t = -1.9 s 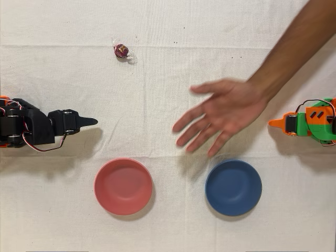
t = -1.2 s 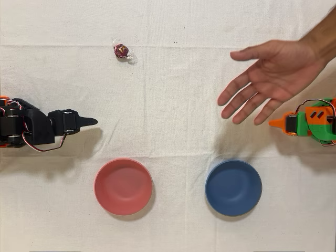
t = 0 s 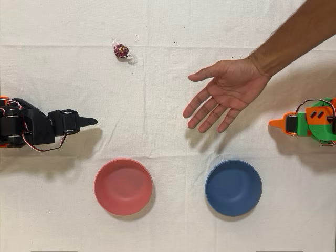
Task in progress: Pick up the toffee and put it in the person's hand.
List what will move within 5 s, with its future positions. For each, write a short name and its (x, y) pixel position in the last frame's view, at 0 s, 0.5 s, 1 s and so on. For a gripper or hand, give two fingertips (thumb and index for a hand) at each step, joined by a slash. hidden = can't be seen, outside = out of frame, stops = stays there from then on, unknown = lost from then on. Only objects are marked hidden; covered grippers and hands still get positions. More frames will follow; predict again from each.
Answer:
left gripper: (98, 122)/(97, 122) (98, 122)/(97, 122) (99, 122)/(98, 123) (98, 117)/(96, 118) (118, 98)/(116, 99) (127, 74)/(124, 76) (131, 54)/(126, 59) (131, 42)/(121, 56) (133, 39)/(121, 56) (129, 44)/(119, 56) (127, 44)/(118, 56)
person's hand: (189, 77)/(185, 116) (187, 74)/(181, 111) (188, 75)/(182, 113) (186, 72)/(181, 114) (184, 74)/(181, 122) (185, 75)/(182, 123) (188, 72)/(186, 121) (186, 67)/(184, 116) (183, 67)/(182, 115) (182, 65)/(181, 114) (180, 64)/(179, 112)

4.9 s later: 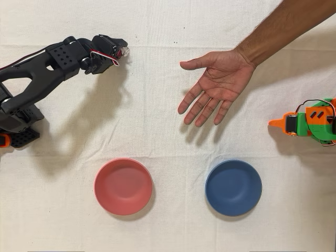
wrapped maroon toffee: (117, 50) (115, 50) (118, 50) (140, 54) (168, 63) (195, 72) (199, 77) (196, 76) (210, 73) hidden hidden
left gripper: (127, 44)/(118, 56) (125, 44)/(116, 55) (127, 44)/(119, 55) (151, 48)/(142, 60) (177, 57)/(168, 69) (204, 66)/(195, 78) (208, 70)/(199, 83) (207, 65)/(198, 83) (200, 70)/(190, 89) (176, 91)/(170, 99) (149, 106)/(146, 107)
person's hand: (181, 64)/(180, 112) (179, 62)/(178, 110) (179, 60)/(178, 109) (180, 59)/(179, 108) (175, 56)/(173, 106) (169, 53)/(167, 104) (166, 51)/(166, 102) (167, 56)/(167, 100) (191, 60)/(184, 97) outside outside

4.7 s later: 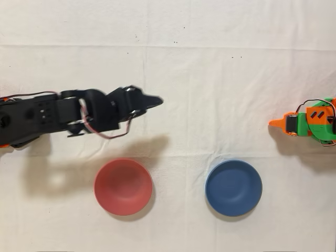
left gripper: (163, 101)/(160, 102) (139, 109)/(137, 110) (116, 117)/(114, 119) (100, 122)/(99, 123) (98, 122)/(97, 123) stops

